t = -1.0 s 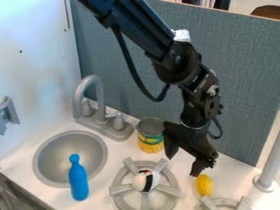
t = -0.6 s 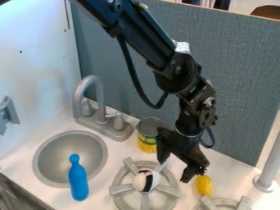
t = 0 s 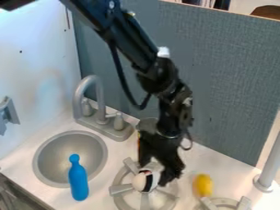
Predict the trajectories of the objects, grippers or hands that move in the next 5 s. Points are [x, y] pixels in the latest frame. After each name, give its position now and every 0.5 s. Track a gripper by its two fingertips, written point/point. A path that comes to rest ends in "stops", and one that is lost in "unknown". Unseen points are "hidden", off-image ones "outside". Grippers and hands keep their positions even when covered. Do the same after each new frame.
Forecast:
toy sushi piece: [146, 181] [146, 181] [147, 182] [170, 176] [204, 186] hidden hidden hidden hidden hidden hidden
black robot gripper: [142, 166]/[161, 185] [135, 172]/[152, 190] [137, 178]/[150, 194] [160, 173]/[175, 188] [195, 182]/[212, 197] outside outside outside outside outside [184, 150]/[210, 165]

